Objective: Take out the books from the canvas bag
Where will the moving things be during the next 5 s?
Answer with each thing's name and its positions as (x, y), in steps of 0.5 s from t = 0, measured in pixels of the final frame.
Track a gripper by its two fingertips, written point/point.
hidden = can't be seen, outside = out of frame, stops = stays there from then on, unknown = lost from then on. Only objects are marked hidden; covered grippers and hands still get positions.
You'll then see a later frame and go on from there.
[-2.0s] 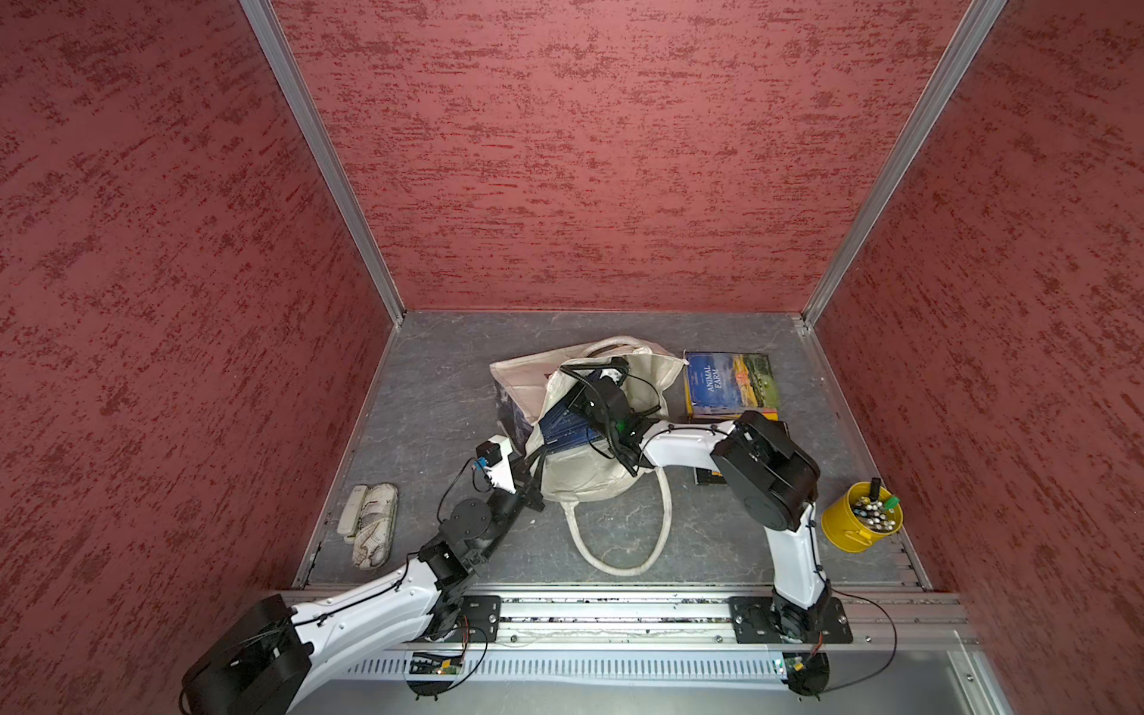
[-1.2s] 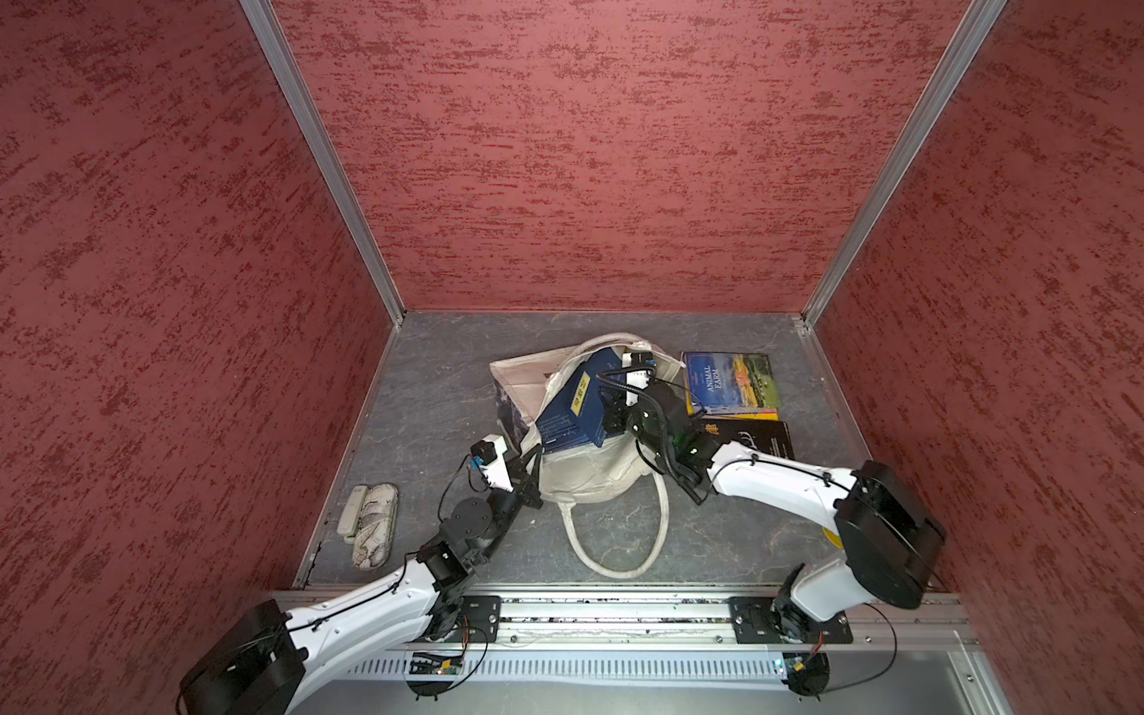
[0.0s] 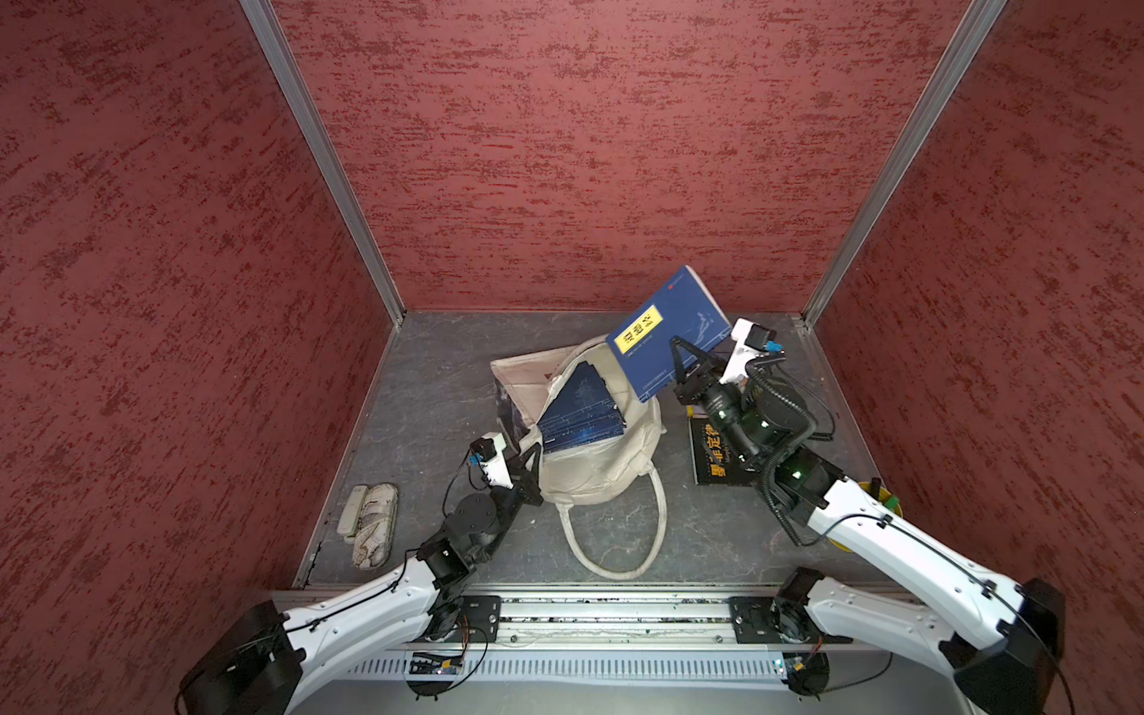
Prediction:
blue book with yellow label: (669, 332) (783, 332) (745, 367) (729, 383) stops
robot's right gripper: (674, 340)/(676, 340) (782, 338)/(783, 340) (746, 373)/(747, 376) (741, 380)/(742, 383) (739, 379)/(741, 386) (734, 364)/(740, 397) (745, 360)/(751, 395) (745, 361)/(756, 393) (664, 389)/(688, 406) (589, 448)/(619, 448) (556, 451)/(585, 451)

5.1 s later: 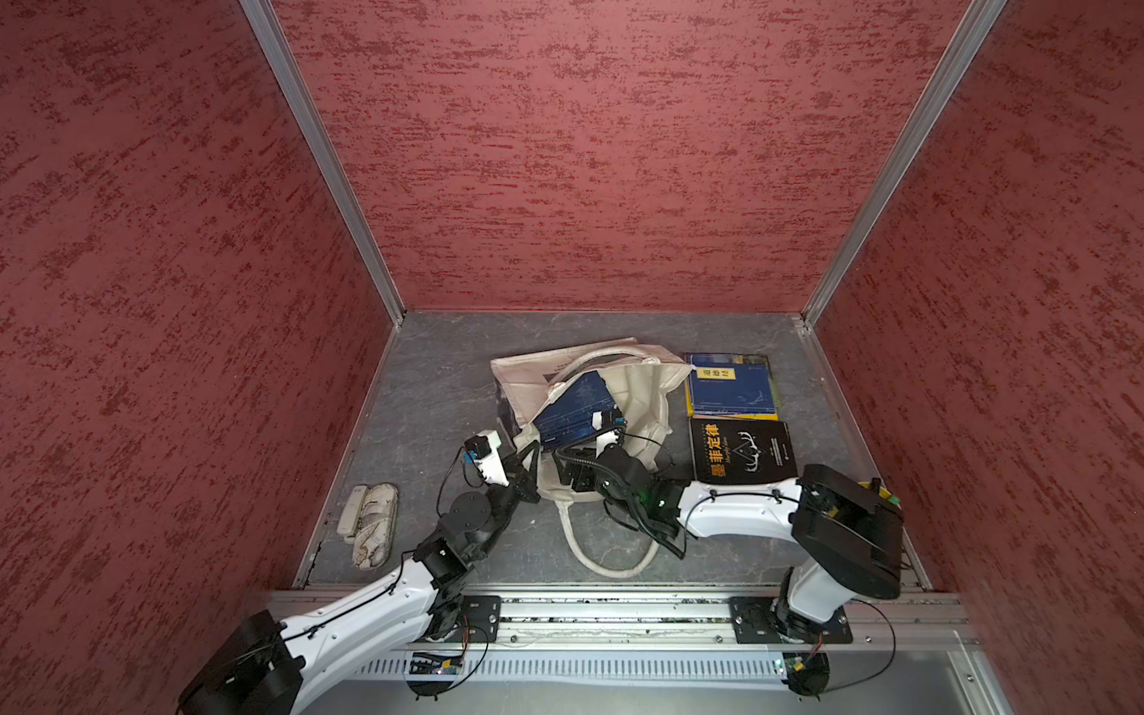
beige canvas bag: (584, 415) (584, 415) (584, 415) (584, 415) (584, 415) (579, 410) (576, 408) (577, 408) (570, 402) (565, 399) (577, 406)
robot's right gripper: (555, 451)/(583, 451) (559, 422)/(581, 428) (566, 407)/(583, 416) (567, 399)/(582, 414) (572, 398)/(584, 414) (575, 393)/(582, 400) (568, 375)/(578, 385) (573, 390)/(584, 401) (560, 379)/(570, 386) (550, 365)/(562, 374) (586, 400)/(600, 410)

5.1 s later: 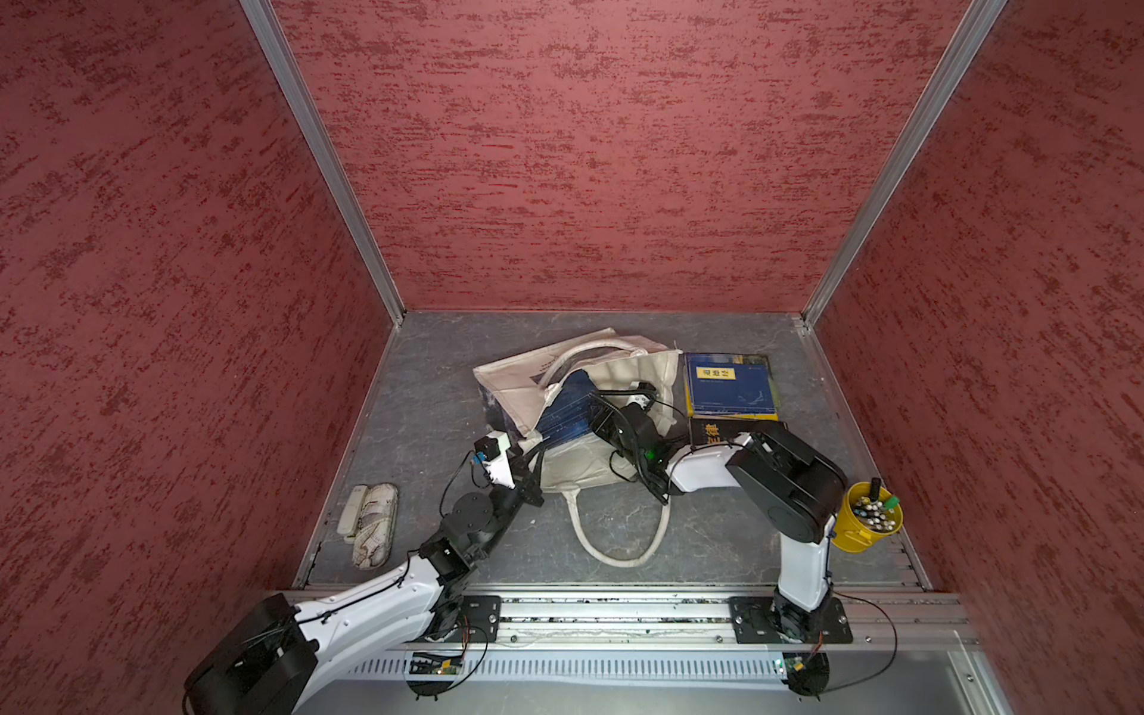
robot's right gripper: (591, 403)/(605, 413) (585, 414)/(602, 429) (564, 410)/(585, 433) (563, 419)/(577, 439) (571, 422)/(578, 430) (569, 395)/(576, 404) (566, 400)/(577, 414) (558, 401)/(568, 414) (566, 410)/(576, 424) (560, 404)/(569, 415) (556, 408)/(565, 421)

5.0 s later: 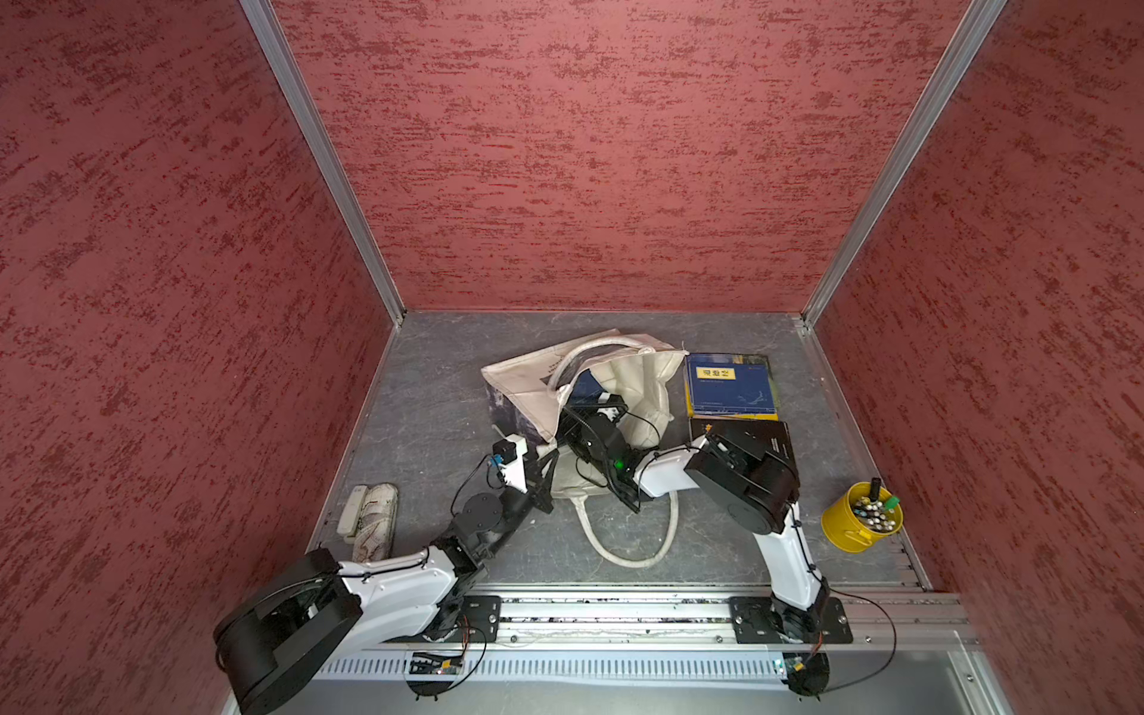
robot's left gripper: (557, 452)/(558, 452) (556, 451)/(557, 452) (557, 452)/(558, 452) (556, 451)/(557, 452) (555, 451)/(556, 451) (561, 455)/(562, 455) (536, 441)/(545, 443) (519, 429)/(558, 433) (560, 429)/(608, 460) (556, 409)/(594, 444) (572, 409)/(599, 439)
robot's right gripper: (556, 408)/(565, 421) (556, 409)/(565, 423) (555, 411)/(564, 425) (556, 399)/(565, 411) (557, 387)/(566, 396) (568, 372)/(572, 377) (616, 382)/(621, 388) (613, 386)/(621, 394) (602, 380)/(610, 388) stops

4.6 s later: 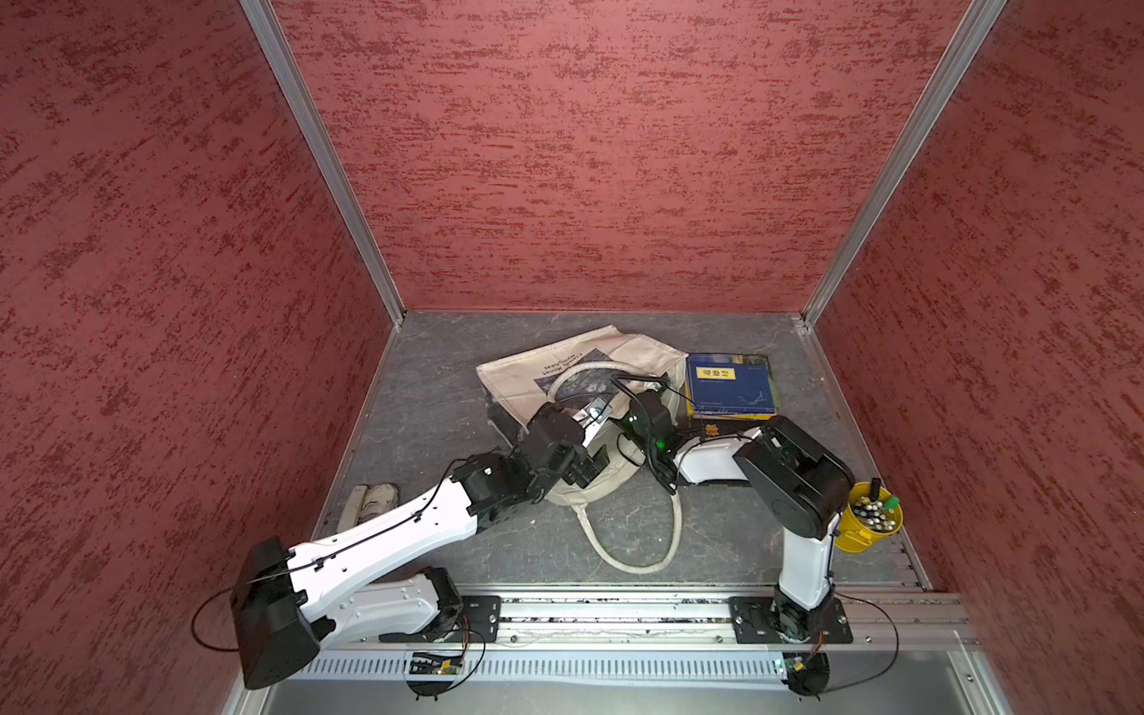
robot's left gripper: (565, 409)/(602, 446) (571, 408)/(598, 438) (580, 398)/(603, 428) (578, 391)/(580, 392) (566, 372)/(567, 374) stops
robot's right gripper: (601, 382)/(609, 390) (600, 383)/(609, 390) (600, 382)/(608, 389) (599, 379)/(613, 393) (585, 396)/(605, 413) (557, 428)/(580, 441) (556, 397)/(574, 418) (566, 409)/(581, 432) (566, 399)/(579, 419) (563, 401)/(574, 422) (564, 414)/(574, 437)

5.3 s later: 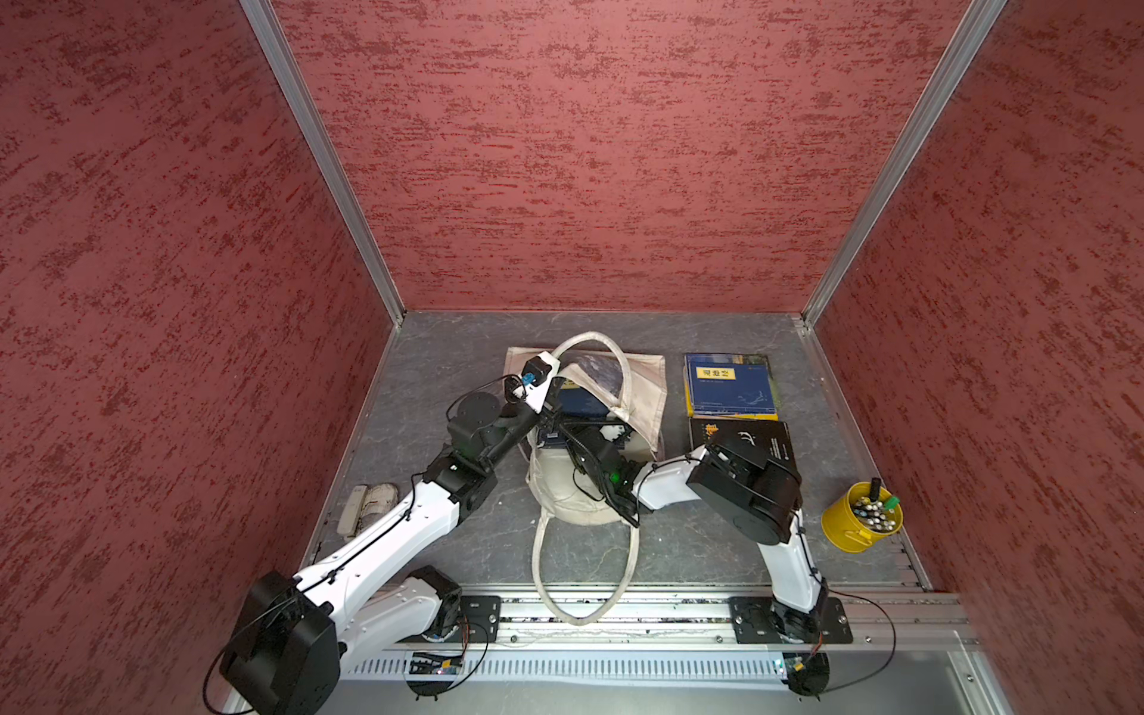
beige canvas bag: (586, 427) (584, 420) (581, 413) (588, 417) (590, 418) (588, 418) (585, 411) (584, 409) stops
blue book with yellow label: (581, 411) (579, 405) (578, 398) (582, 403) (583, 404) (583, 405) (587, 413) (595, 423) (609, 422) (690, 366) (732, 378)
stack of dark blue books: (581, 416) hidden hidden (583, 409) (583, 409) (581, 411) (575, 404) stops
robot's left gripper: (567, 367)/(569, 369) (571, 375)/(573, 376) (573, 376)/(574, 377) (573, 375)/(575, 376) (574, 374)/(575, 376) (562, 359)/(564, 360) (551, 351)/(553, 351) (545, 344)/(547, 344) (529, 342)/(531, 342) stops
robot's right gripper: (566, 413)/(574, 432) (567, 402)/(575, 413) (564, 396)/(571, 404) (569, 379)/(575, 386) (576, 377)/(577, 380) (577, 382)/(579, 383) (593, 404)/(596, 404) (596, 426)/(599, 426) (610, 428)/(612, 427) (691, 371)/(693, 371) (741, 375)/(743, 377)

